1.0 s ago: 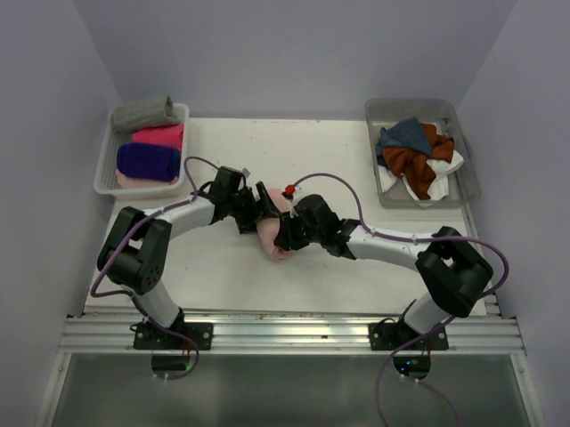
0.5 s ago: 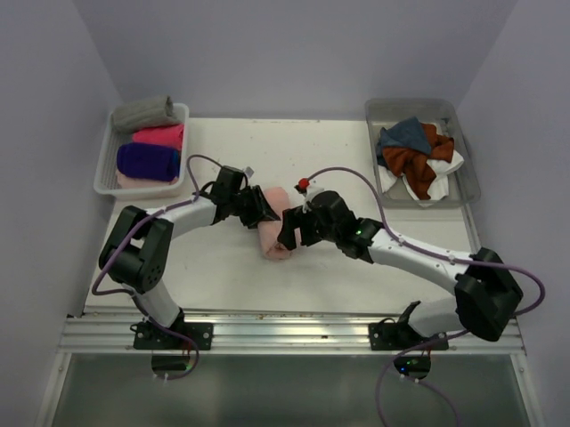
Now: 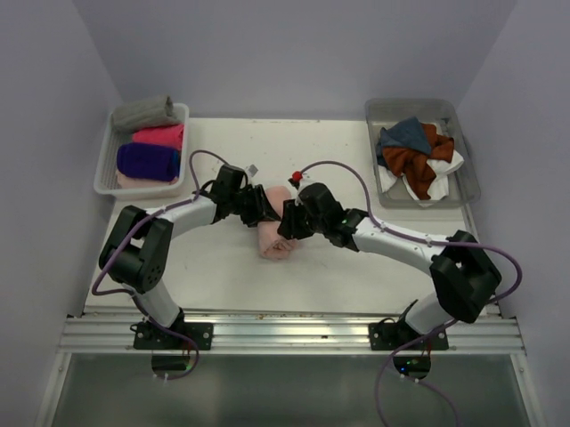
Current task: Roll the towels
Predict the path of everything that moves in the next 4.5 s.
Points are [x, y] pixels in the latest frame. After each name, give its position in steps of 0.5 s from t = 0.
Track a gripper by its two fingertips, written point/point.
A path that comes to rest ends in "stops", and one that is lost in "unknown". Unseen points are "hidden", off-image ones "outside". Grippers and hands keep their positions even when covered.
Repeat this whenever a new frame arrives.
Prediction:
rolled light pink towel: [276, 222] [270, 193] [231, 147] [163, 112] [145, 121] [140, 130] [142, 134] stops
robot's left gripper: [273, 223]/[280, 220] [274, 218]/[281, 215] [230, 132]/[236, 127] [163, 117]/[167, 108] [140, 123]/[141, 115] [143, 139]/[143, 129] [143, 150]/[144, 123] [143, 153]/[147, 125] [138, 150]/[145, 122] [128, 145]/[140, 118]
robot's right gripper: [278, 231]/[286, 229] [273, 235]/[291, 229] [308, 201]/[331, 199] [307, 212]/[329, 209] [304, 217]/[326, 214] [303, 220]/[324, 217] stops

